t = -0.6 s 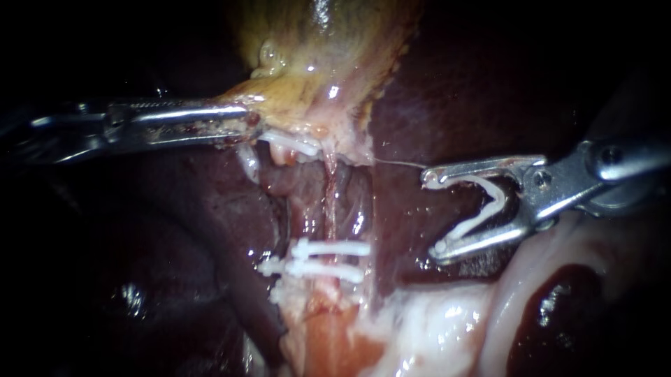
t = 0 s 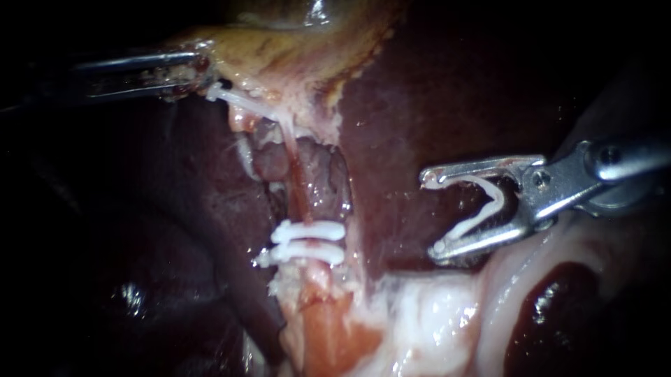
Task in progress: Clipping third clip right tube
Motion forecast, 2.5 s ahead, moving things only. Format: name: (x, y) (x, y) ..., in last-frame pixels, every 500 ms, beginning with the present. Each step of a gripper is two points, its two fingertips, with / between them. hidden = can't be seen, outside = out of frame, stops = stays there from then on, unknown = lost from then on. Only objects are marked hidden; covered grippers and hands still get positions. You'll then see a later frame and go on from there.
white surgical clip: (473, 207) (419, 185) (329, 164) (286, 172) (279, 160) (281, 152)
right gripper: (421, 178)/(431, 254) (371, 156)/(369, 226) (300, 136)/(278, 197) (246, 148)/(233, 208) (232, 143)/(222, 194) (228, 153)/(226, 170)

